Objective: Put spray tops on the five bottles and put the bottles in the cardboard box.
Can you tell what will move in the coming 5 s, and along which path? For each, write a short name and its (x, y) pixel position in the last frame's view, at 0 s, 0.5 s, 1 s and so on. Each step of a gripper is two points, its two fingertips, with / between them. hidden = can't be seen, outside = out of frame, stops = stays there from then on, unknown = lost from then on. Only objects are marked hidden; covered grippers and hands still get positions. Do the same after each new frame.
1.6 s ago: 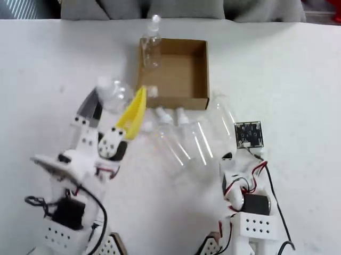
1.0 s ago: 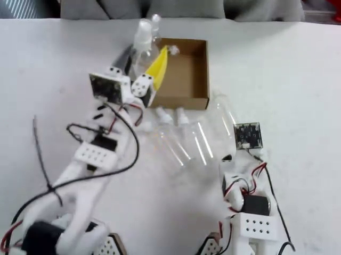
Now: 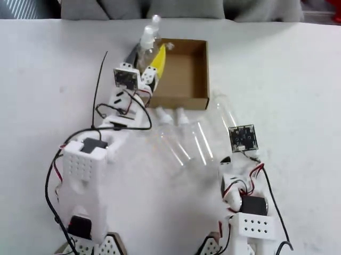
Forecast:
clear bottle with spray top: (147, 55) (147, 56) (148, 56) (149, 59) (149, 61) stops
left gripper: (139, 43)/(164, 44) (139, 44)/(164, 45) (140, 46)/(165, 46) (141, 48)/(167, 49) (141, 50)/(169, 52) (141, 50)/(170, 53) (140, 47)/(169, 51) (137, 47)/(168, 51) (134, 74)/(163, 77) (130, 108)/(157, 110) (127, 141)/(151, 142)

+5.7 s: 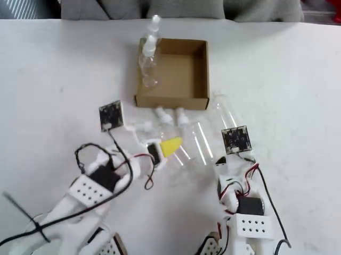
clear plastic bottle: (172, 148) (172, 148) (169, 150) (157, 155) (136, 162) (120, 169) (123, 171) (128, 171) (132, 172) (131, 176) (128, 181)
left gripper: (137, 143)/(182, 139) (146, 140)/(179, 133) (150, 140)/(178, 130) (143, 144)/(169, 137) (124, 151)/(151, 150) (107, 159)/(141, 160) (106, 164)/(145, 161) (106, 165)/(141, 162) (106, 166)/(137, 164) (110, 168)/(139, 167) (114, 169)/(143, 169)

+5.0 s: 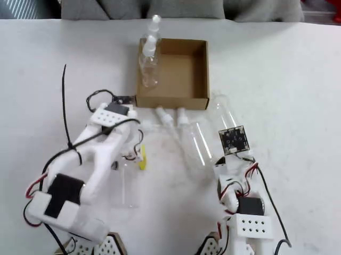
clear plastic bottle: (128, 181) (129, 169) (138, 167) (138, 167) (136, 167) (133, 167) (131, 170) stops
left gripper: (114, 169)/(143, 169) (120, 154)/(151, 156) (120, 154)/(160, 153) (124, 153)/(164, 154) (124, 151)/(159, 153) (124, 150)/(154, 154) (122, 152)/(153, 156) (120, 153)/(151, 156) (119, 152)/(152, 155) (116, 152)/(153, 155) (115, 154)/(153, 155)

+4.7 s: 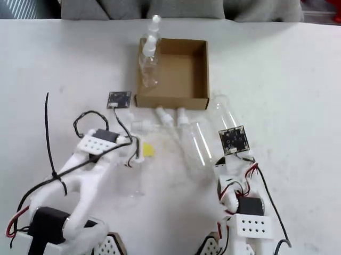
clear plastic bottle: (130, 171) (130, 171) (130, 171) (123, 167) (117, 163) (101, 154) (97, 148) (92, 143) (87, 140) stops
left gripper: (115, 152)/(153, 155) (115, 155)/(153, 155) (119, 159)/(152, 158) (112, 154)/(144, 154) (106, 148)/(135, 149) (89, 139)/(118, 138) (82, 125)/(110, 123) (77, 119)/(104, 118) (73, 117)/(100, 116) stops
right gripper: (224, 157)/(235, 155) (224, 158)/(235, 156) (224, 158)/(235, 156) (224, 158)/(235, 156) (224, 158)/(235, 156) (224, 157)/(237, 155) (202, 158)/(213, 152) (172, 152)/(179, 141) (146, 144)/(149, 128) (141, 137)/(144, 121) (141, 135)/(144, 120)

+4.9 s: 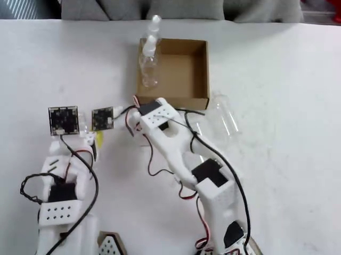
clear plastic bottle: (86, 140) (84, 141) (84, 141) (84, 141) (84, 141) (88, 140) (97, 140) (108, 133) (118, 130) (131, 130) (139, 131)
white spray top with tube: hidden (151, 126) (151, 126) (150, 126) (150, 124) hidden (159, 78) (150, 61) (142, 55) (137, 59) (137, 69)
clear plastic bottle: (198, 146) (198, 147) (198, 147) (198, 147) (199, 150) (202, 155) (202, 156) (202, 156) hidden hidden hidden
left gripper: (72, 117)/(100, 117) (69, 118)/(96, 117) (69, 118)/(96, 117) (69, 118)/(96, 117) (69, 118)/(97, 117) (74, 118)/(101, 117) (85, 117)/(112, 119) (99, 110)/(125, 114) (111, 108)/(137, 114) (125, 110)/(151, 119) (133, 112)/(160, 122)
right gripper: (140, 135)/(143, 120) (145, 133)/(147, 119) (146, 131)/(148, 121) (146, 130)/(148, 120) (147, 121)/(150, 112) (149, 102)/(155, 93) (150, 80)/(159, 72) (138, 57)/(154, 53) (128, 50)/(149, 48) (122, 56)/(145, 53) (121, 67)/(145, 64)

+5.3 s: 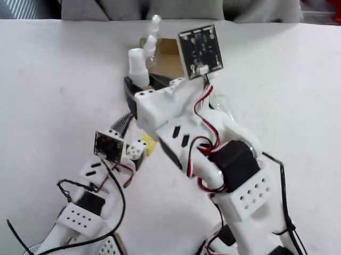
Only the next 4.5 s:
clear plastic bottle: (139, 131) (140, 130) (140, 130) (140, 130) (140, 130) (140, 130) (140, 130) (140, 130) (137, 123) (126, 71)
white spray top with tube: (140, 79) (146, 60) (145, 62) (146, 74) (139, 96) (140, 108) (140, 112) (140, 112) (135, 106) (117, 53)
clear plastic bottle: hidden (202, 156) (202, 156) (202, 156) (202, 156) (202, 156) (202, 156) hidden (200, 164) (204, 157)
left gripper: (133, 112)/(160, 122) (136, 110)/(161, 122) (136, 110)/(161, 122) (136, 110)/(161, 122) (136, 110)/(161, 122) (136, 110)/(161, 122) (136, 110)/(161, 121) (135, 111)/(161, 120) (128, 105)/(157, 110) (107, 53)/(150, 54)
right gripper: (126, 78)/(148, 74) (134, 49)/(156, 49) (133, 50)/(154, 50) (135, 66)/(155, 66) (128, 92)/(147, 91) (128, 106)/(147, 102) (128, 109)/(148, 100) (174, 96)/(196, 92) (223, 112)/(240, 118) (236, 118)/(253, 126)

